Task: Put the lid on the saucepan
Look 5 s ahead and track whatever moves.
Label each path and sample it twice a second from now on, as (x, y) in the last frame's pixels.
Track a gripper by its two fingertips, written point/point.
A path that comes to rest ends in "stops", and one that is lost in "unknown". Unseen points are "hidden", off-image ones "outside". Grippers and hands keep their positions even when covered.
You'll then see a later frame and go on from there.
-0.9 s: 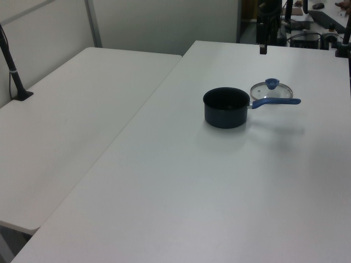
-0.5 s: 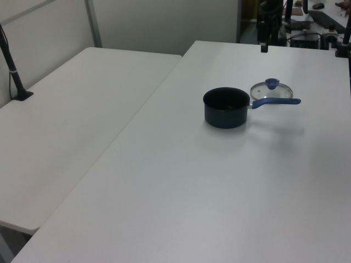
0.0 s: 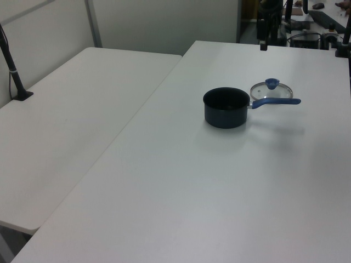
glass lid with blue knob: (271, 91) (271, 91) (271, 91) (271, 91) (271, 91) (271, 91) (271, 91) (272, 90) (272, 89) (268, 80) (262, 67)
robot gripper: (264, 50)/(265, 41) (267, 48)/(266, 40) (265, 49)/(267, 41) (269, 68)/(271, 58) (273, 88)/(273, 77) (272, 88)/(273, 82) (272, 88)/(273, 82) (273, 86)/(273, 81) (272, 86)/(273, 80) (269, 76)/(270, 71) (263, 63)/(266, 58)

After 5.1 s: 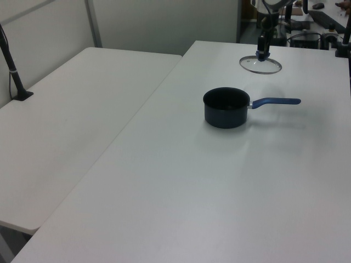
glass lid with blue knob: (261, 64) (251, 71) (240, 87) (233, 90) (229, 94) (228, 95) (226, 98) stops
robot gripper: (261, 60)/(264, 55) (251, 67)/(255, 62) (239, 82)/(244, 77) (231, 86)/(236, 80) (227, 90)/(232, 84) (226, 91)/(231, 85) (223, 95)/(229, 88) (222, 95)/(228, 86) (220, 96)/(229, 80) (223, 83)/(233, 69) (238, 67)/(248, 56)

